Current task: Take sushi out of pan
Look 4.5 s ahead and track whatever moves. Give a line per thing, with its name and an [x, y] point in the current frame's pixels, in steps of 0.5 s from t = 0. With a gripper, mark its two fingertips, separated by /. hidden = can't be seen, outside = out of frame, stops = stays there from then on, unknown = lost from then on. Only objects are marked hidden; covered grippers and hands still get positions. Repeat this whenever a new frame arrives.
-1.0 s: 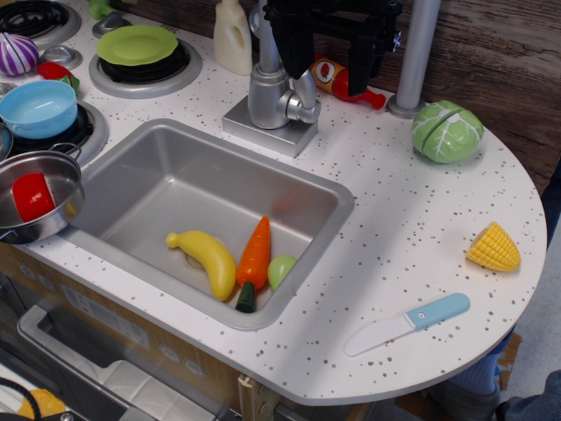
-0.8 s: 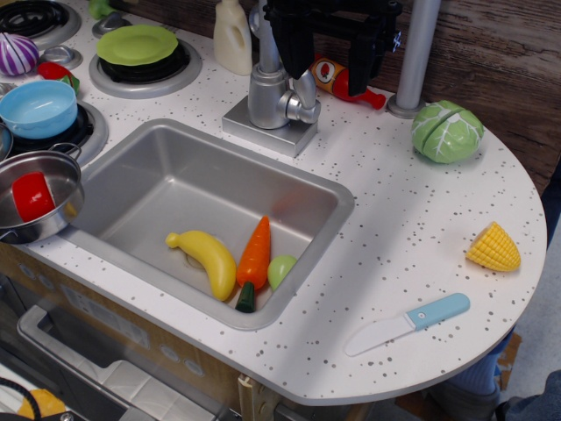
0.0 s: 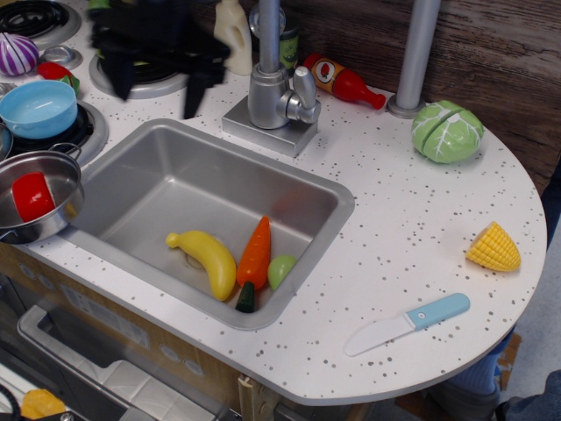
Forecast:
red and white sushi piece: [33, 196] [33, 196] [33, 196] [32, 197] [27, 199] [21, 183] [22, 139] [95, 124] [138, 159] [121, 117]
black robot gripper: [124, 100]/[188, 118] [33, 116]/[93, 131] [0, 145]/[49, 159] [0, 184]/[46, 185] [0, 201]/[50, 197] [0, 177]/[45, 179] [3, 128]/[47, 137] [77, 116]/[119, 124] [122, 150]/[158, 159] [112, 106]/[142, 118]

